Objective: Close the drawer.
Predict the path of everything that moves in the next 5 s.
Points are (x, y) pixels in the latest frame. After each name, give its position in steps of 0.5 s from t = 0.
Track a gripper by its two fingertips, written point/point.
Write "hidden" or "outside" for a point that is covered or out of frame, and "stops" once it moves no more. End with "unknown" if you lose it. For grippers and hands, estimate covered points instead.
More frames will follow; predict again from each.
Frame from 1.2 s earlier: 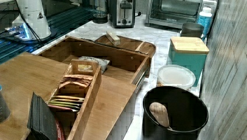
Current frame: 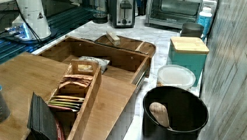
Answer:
wooden drawer: (93, 65) (93, 65) (93, 65) (93, 66) (91, 67) (87, 71) (80, 78) (75, 83) hidden hidden hidden
robot gripper: (139, 15)/(140, 14) (132, 33)/(134, 31) (127, 43)/(128, 41) (122, 50)/(123, 48) (120, 51)/(121, 49) (115, 54)/(116, 53) (110, 60)/(111, 58) (104, 66)/(105, 64) (96, 73)/(97, 71) stops

